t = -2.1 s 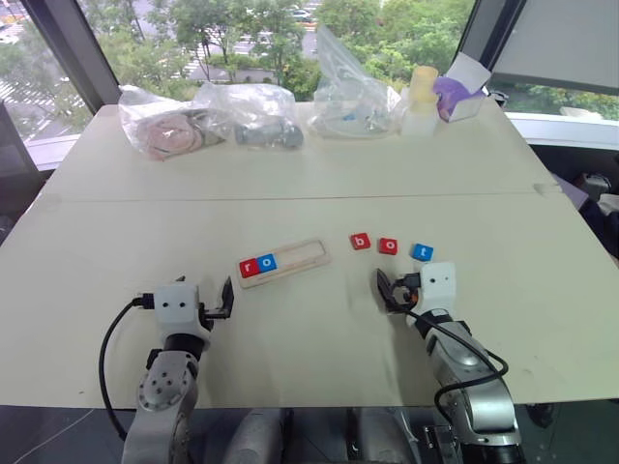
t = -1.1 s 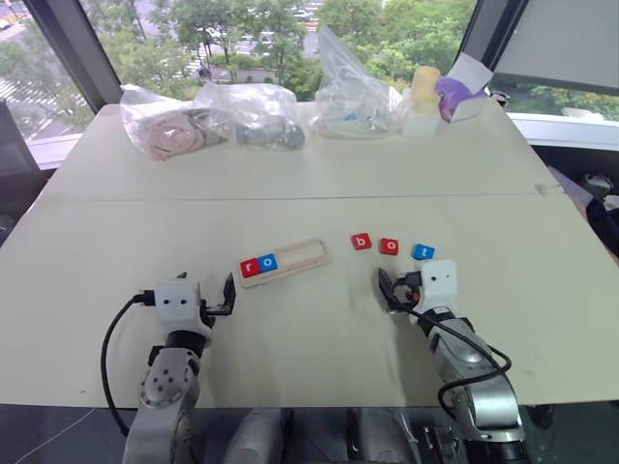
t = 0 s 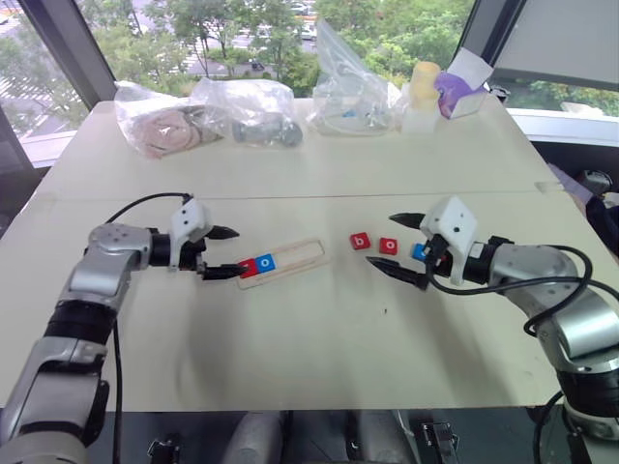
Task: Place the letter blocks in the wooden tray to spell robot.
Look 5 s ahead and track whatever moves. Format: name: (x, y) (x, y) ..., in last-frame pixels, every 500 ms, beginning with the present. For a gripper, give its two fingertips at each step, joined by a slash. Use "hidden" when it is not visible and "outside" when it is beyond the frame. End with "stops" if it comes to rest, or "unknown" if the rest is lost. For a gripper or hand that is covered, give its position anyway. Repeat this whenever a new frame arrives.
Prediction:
wooden tray: (282, 263) (282, 263) (281, 263) (279, 264) (295, 279) (334, 313) (331, 312) stops
red letter r block: (249, 268) (249, 268) (248, 268) (246, 269) (262, 282) (297, 310) (294, 309) (292, 304) stops
blue letter o block: (266, 263) (266, 263) (265, 263) (264, 264) (286, 278) (322, 309) (319, 308) stops
red letter b block: (360, 241) (360, 241) (359, 241) (355, 240) (356, 240) (359, 241) (355, 240) (353, 239) (354, 238) (357, 234) (390, 268)
left gripper: (240, 234)/(249, 269) (254, 246)/(261, 280) (255, 250)/(262, 286) (254, 252)/(260, 287) (268, 268)/(273, 302) (305, 294)/(306, 334) (295, 293)/(299, 337) (257, 276)/(268, 318) (257, 274)/(272, 316) (260, 274)/(279, 315) (268, 275)/(283, 317)
right gripper: (366, 257)/(389, 218) (365, 262)/(390, 224) (364, 261)/(390, 224) (363, 262)/(389, 224) (363, 262)/(388, 224) (358, 260)/(383, 223) (338, 250)/(362, 220) (337, 245)/(351, 224) (341, 243)/(353, 226) (346, 240)/(355, 224) (380, 273)/(390, 258)

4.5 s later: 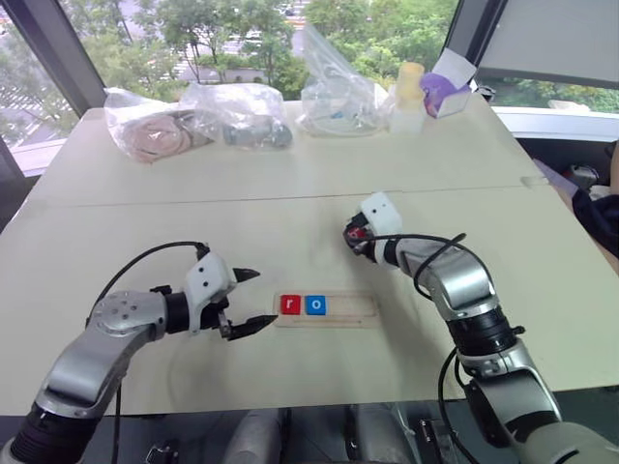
red letter b block: (357, 234) (390, 268) (415, 297) (416, 298) (417, 299) (375, 300) (341, 302) stops
left gripper: (260, 274)/(279, 315) (268, 275)/(283, 317) (275, 276)/(287, 319) (268, 278)/(282, 322) (261, 281)/(276, 325) (258, 281)/(275, 324) (257, 280)/(274, 323) (259, 280)/(276, 323) (260, 280)/(277, 322) (262, 278)/(280, 321) (266, 276)/(284, 319)
right gripper: (346, 240)/(355, 224) (380, 273)/(390, 258) (405, 301)/(418, 286) (413, 310)/(417, 280) (419, 320)/(417, 277) (376, 317)/(377, 285) (342, 314)/(345, 291) (340, 314)/(343, 292) (340, 316)/(343, 284) (351, 278)/(364, 243) (363, 252)/(380, 228)

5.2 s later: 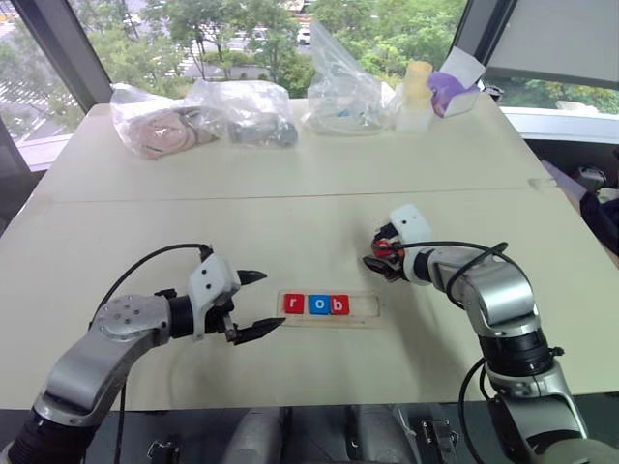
red letter o block: (383, 248) (404, 278) (417, 296) (421, 301) (421, 301) (398, 297) (360, 302) stops
right gripper: (363, 259)/(376, 235) (392, 285)/(403, 266) (403, 305)/(418, 284) (417, 316)/(422, 280) (424, 322)/(418, 277) (398, 308)/(398, 285) (358, 313)/(360, 290) (359, 316)/(361, 292) (356, 311)/(359, 283) (351, 304)/(356, 271) (346, 297)/(354, 258)

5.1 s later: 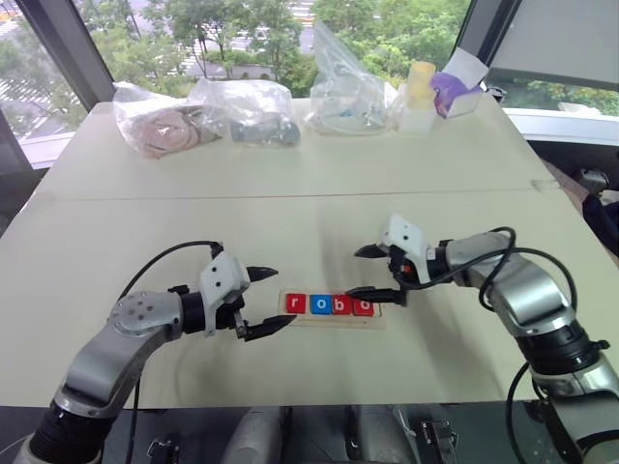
blue letter o block: (320, 304) (320, 304) (320, 304) (320, 304) (319, 304) (317, 304) (315, 304) (311, 304) (309, 304) (307, 304) (304, 304)
red letter b block: (341, 304) (341, 304) (341, 304) (341, 304) (340, 304) (338, 304) (336, 304) (330, 304) (329, 304) (327, 304) (323, 304)
red letter o block: (363, 305) (363, 305) (364, 305) (371, 304) (370, 304) (363, 304) (356, 304) (349, 304) (348, 304) (346, 304) (341, 304)
left gripper: (279, 272)/(297, 315) (281, 272)/(298, 316) (282, 273)/(299, 317) (282, 273)/(299, 317) (283, 274)/(299, 317) (283, 275)/(300, 319) (284, 275)/(301, 320) (286, 275)/(303, 319) (289, 273)/(306, 318) stops
right gripper: (344, 292)/(354, 254) (362, 302)/(370, 263) (373, 307)/(381, 268) (378, 306)/(385, 268) (378, 306)/(385, 268) (372, 307)/(380, 269) (366, 308)/(375, 270) (364, 299)/(379, 265) (375, 277)/(400, 254) (387, 256)/(421, 244) (400, 248)/(425, 242)

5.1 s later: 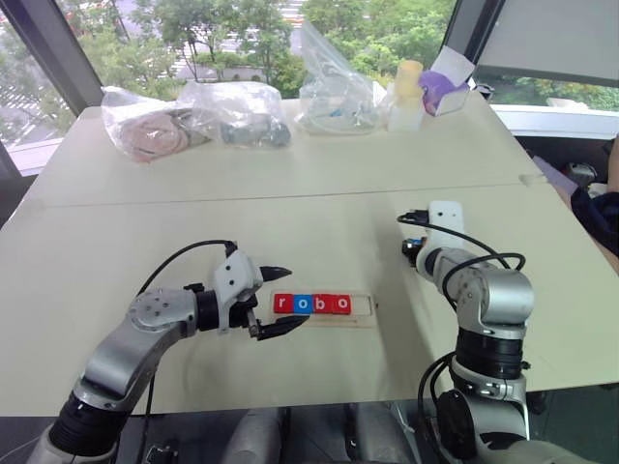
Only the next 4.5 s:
blue letter t block: (414, 246) (414, 265) (417, 289) (419, 299) (413, 298) (390, 298) (369, 301) (368, 304) stops
right gripper: (403, 247)/(425, 243) (404, 266)/(427, 252) (409, 289)/(434, 263) (417, 308)/(430, 271) (411, 318)/(413, 283) (387, 310)/(389, 287) (367, 313)/(368, 289) (366, 318)/(367, 290) (371, 324)/(374, 281) (394, 310)/(401, 269)

